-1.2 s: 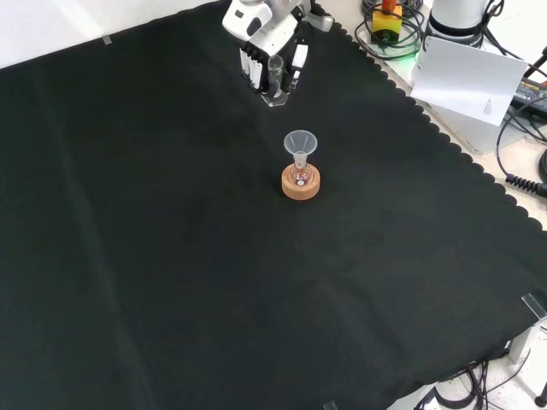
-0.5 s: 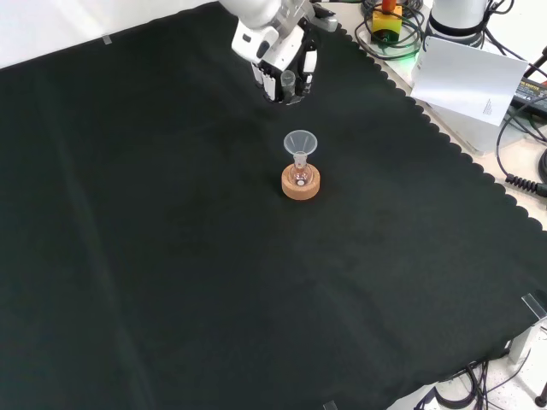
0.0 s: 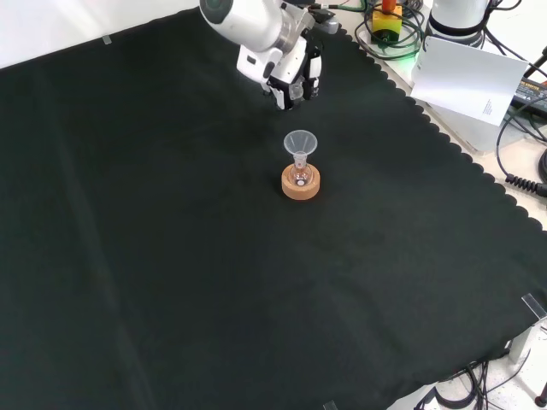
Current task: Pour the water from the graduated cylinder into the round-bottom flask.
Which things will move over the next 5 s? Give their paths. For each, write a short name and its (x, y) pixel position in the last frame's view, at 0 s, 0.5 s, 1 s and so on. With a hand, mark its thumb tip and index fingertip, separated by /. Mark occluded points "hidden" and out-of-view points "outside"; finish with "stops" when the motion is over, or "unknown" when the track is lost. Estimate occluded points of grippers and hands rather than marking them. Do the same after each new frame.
clear graduated cylinder: (297, 90) (300, 92) (302, 94) (305, 96) (307, 96) (309, 97) (310, 96) stops
white five-fingered robot hand: (311, 91)/(293, 102) (313, 93)/(295, 104) (315, 95)/(297, 106) (317, 97)/(299, 107) (318, 97)/(300, 106) (320, 98)/(302, 105) (320, 97)/(302, 104) stops

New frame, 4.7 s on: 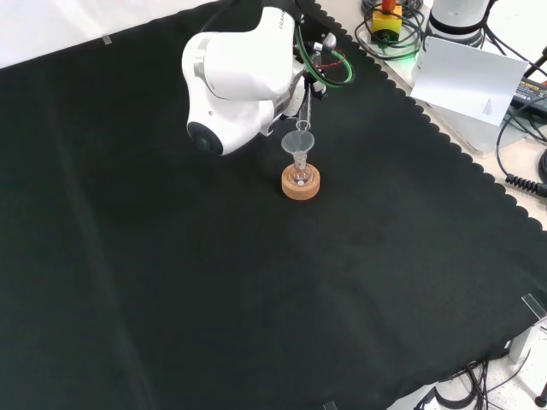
clear graduated cylinder: (309, 92) (309, 92) (310, 92) (309, 92) (310, 92) (311, 91) (311, 91) (311, 97) (315, 102) (318, 104) (315, 98)
white five-fingered robot hand: (319, 93)/(301, 98) (320, 93)/(302, 98) (320, 93)/(303, 98) (320, 93)/(302, 98) (321, 93)/(303, 98) (321, 92)/(303, 97) (321, 92)/(303, 97) (321, 98)/(303, 102) (324, 104)/(307, 109) (328, 104)/(310, 112) (326, 97)/(308, 108)

